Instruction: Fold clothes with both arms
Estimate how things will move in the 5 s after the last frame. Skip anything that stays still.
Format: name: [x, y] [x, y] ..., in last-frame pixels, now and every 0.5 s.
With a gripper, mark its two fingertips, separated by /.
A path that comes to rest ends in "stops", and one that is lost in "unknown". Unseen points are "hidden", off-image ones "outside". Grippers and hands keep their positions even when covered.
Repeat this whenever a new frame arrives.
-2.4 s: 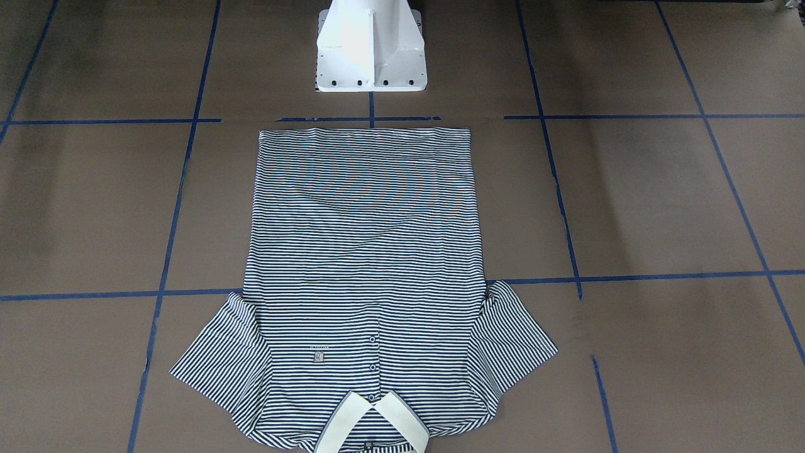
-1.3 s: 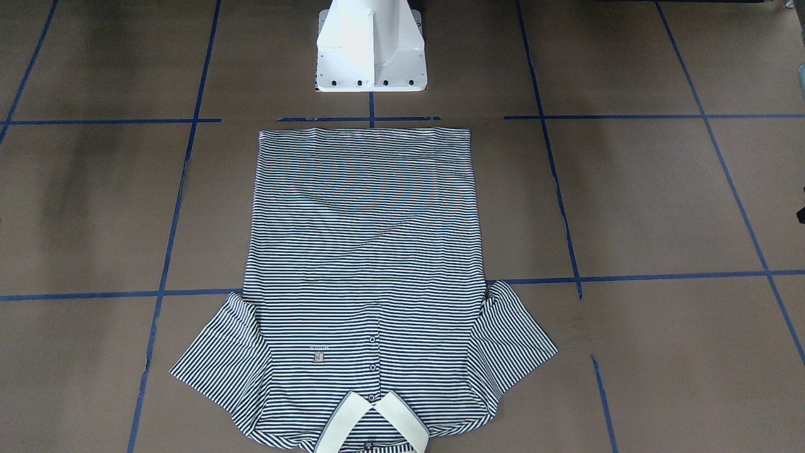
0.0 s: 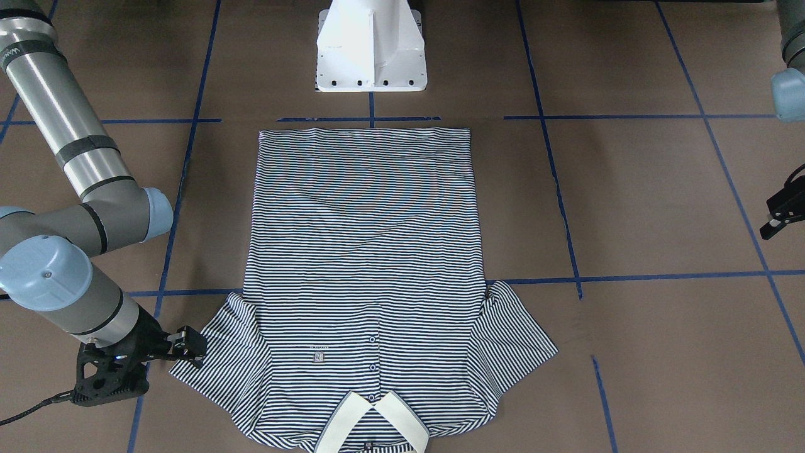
robot's left gripper: outside/[765, 237] outside/[764, 236] outside/[765, 235] outside/[765, 235] outside/[765, 236] outside/[765, 237] outside/[765, 238] outside/[764, 242] [755, 284]/[699, 273] [642, 306]/[593, 309] [593, 334]/[550, 340]
robot's right gripper: [200, 364]/[148, 375] [202, 363]/[154, 373] [201, 363]/[159, 371] [197, 367]/[176, 371] [212, 367]/[211, 368] [274, 338]/[273, 339] [311, 337]/[309, 338] [330, 339]/[299, 346] [345, 339]/[292, 347] [305, 294]/[250, 299] [268, 257]/[214, 266]

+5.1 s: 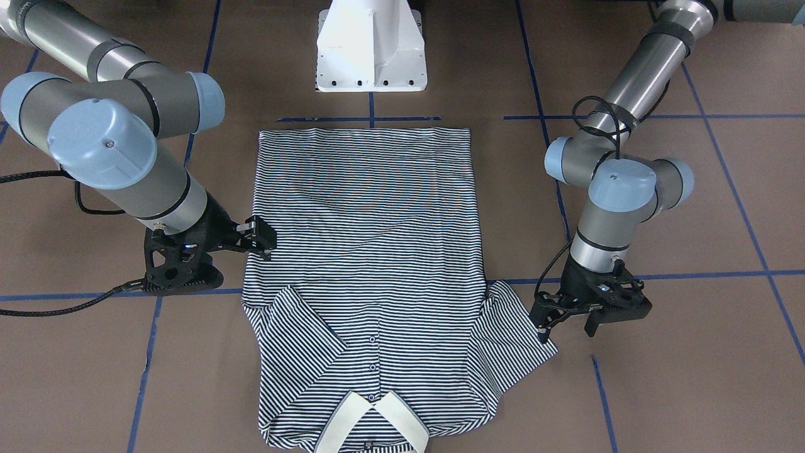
robot's left gripper: [588, 335]/[544, 340] [569, 341]/[526, 346] [568, 348]/[528, 354] [557, 354]/[530, 357] [558, 355]/[529, 358] [571, 351]/[526, 357] [570, 353]/[530, 358] [555, 358]/[538, 360] [522, 355]/[521, 355] [449, 342]/[447, 342] [420, 353]/[419, 353]

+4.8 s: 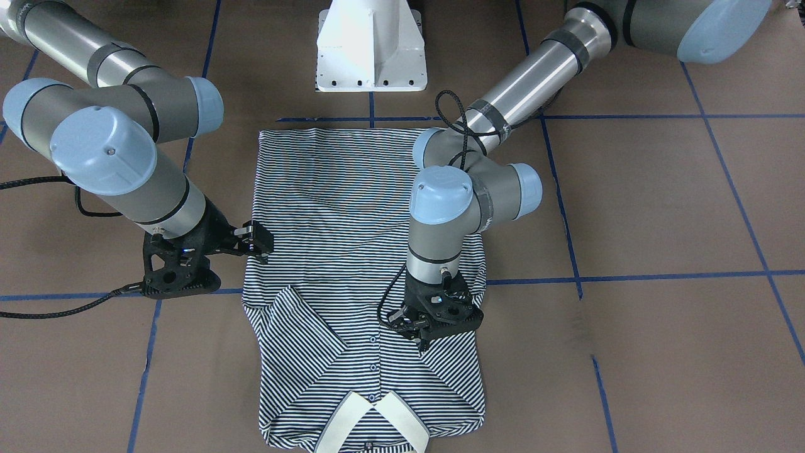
robot's left gripper: [423, 348]/[422, 348] [421, 354]/[413, 355] [421, 316]/[379, 321] [475, 246]/[426, 247] [491, 220]/[440, 218] [490, 218]/[439, 215] [489, 217]/[438, 214] [492, 217]/[442, 215] [492, 217]/[441, 215] [476, 197]/[432, 199] [481, 152]/[446, 161]
robot's right gripper: [265, 259]/[212, 267] [264, 260]/[211, 268] [259, 250]/[208, 255] [278, 190]/[233, 190] [292, 153]/[254, 151] [284, 147]/[246, 143] [278, 148]/[247, 144] [271, 146]/[257, 144] [267, 140]/[266, 140] [270, 133]/[270, 133] [275, 128]/[274, 128]

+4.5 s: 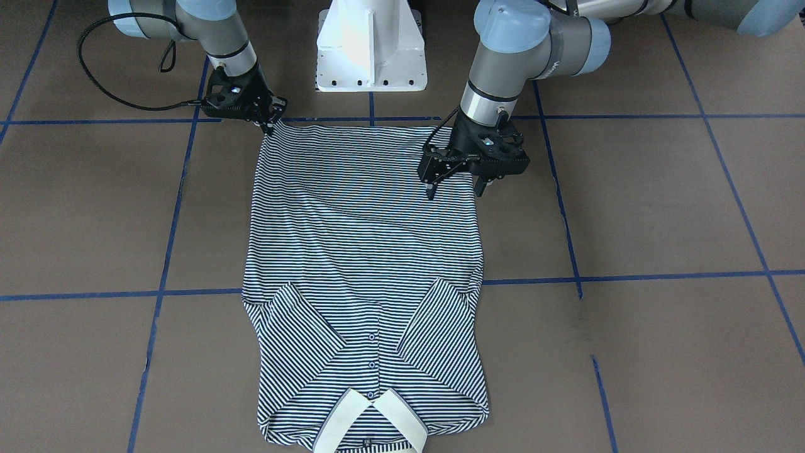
striped polo shirt: [367, 288] [367, 288] [367, 288] [367, 288] [367, 288] [367, 288] [366, 278] [364, 256] [362, 233] [362, 222] [364, 243]
robot's left gripper: [476, 197]/[431, 199] [481, 152]/[446, 161] [485, 133]/[454, 145] [481, 128]/[451, 139] [475, 127]/[450, 135] [463, 128]/[457, 130] [457, 125]/[456, 125] [454, 104]/[453, 104] [448, 61]/[448, 61] [459, 71]/[459, 71] [488, 115]/[488, 115]
robot's right gripper: [270, 133]/[270, 133] [275, 128]/[274, 128] [275, 128]/[275, 128] [275, 128]/[275, 128] [274, 129]/[274, 129] [273, 129]/[273, 129] [274, 127]/[274, 127] [277, 111]/[277, 111] [270, 64]/[270, 64] [266, 83]/[266, 83] [251, 165]/[251, 165]

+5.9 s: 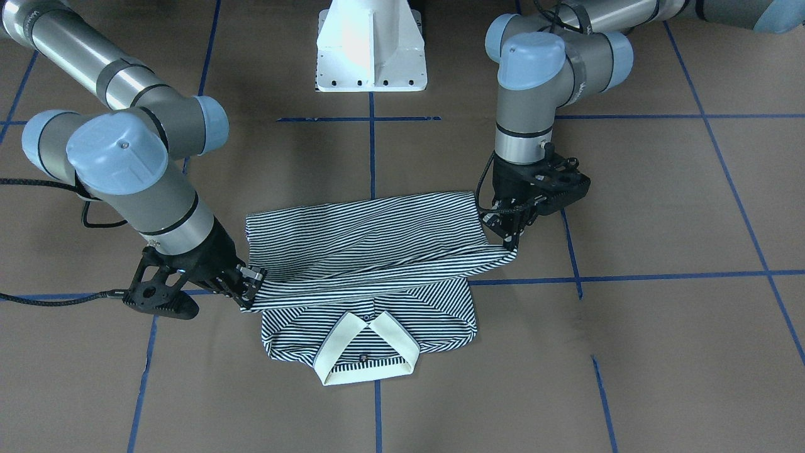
striped polo shirt: [369, 282] [369, 282] [369, 283] [369, 283] [369, 283] [369, 283] [368, 283] [368, 282] [356, 268] [329, 234] [302, 200]
robot's left gripper: [510, 250]/[510, 251] [500, 274]/[499, 275] [505, 271]/[486, 280] [512, 261]/[472, 278] [501, 248]/[458, 261] [498, 245]/[455, 258] [502, 245]/[460, 258] stops
robot's right gripper: [250, 304]/[250, 304] [250, 323]/[250, 323] [260, 321]/[252, 321] [277, 316]/[233, 312] [280, 255]/[236, 255] [279, 230]/[237, 230] [276, 229]/[247, 228] [267, 229]/[255, 228] [250, 214]/[250, 214] [240, 172]/[240, 172] [230, 107]/[229, 107]

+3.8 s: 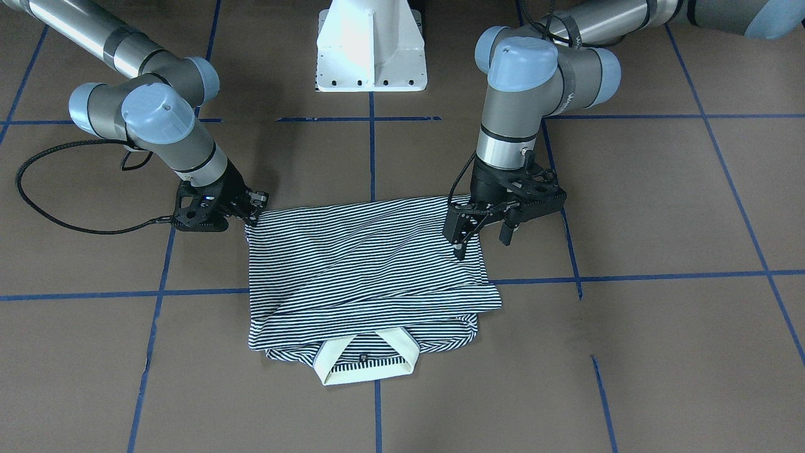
striped polo shirt: [367, 282] [340, 248] [313, 213] [297, 192] [294, 185] stops
robot's left gripper: [502, 245]/[460, 258] [503, 245]/[460, 258] [505, 244]/[463, 258] [500, 240]/[458, 252] [486, 225]/[443, 235] [467, 194]/[425, 201] [433, 147]/[400, 160] [426, 151]/[397, 167] [425, 157]/[396, 173] [421, 158]/[398, 171] [407, 163]/[406, 164]
robot's right gripper: [256, 223]/[255, 223] [244, 194]/[244, 194] [234, 132]/[233, 132] [230, 83]/[229, 83] [249, 79]/[217, 85] [258, 100]/[219, 110] [253, 138]/[212, 152] [257, 154]/[215, 168] stops

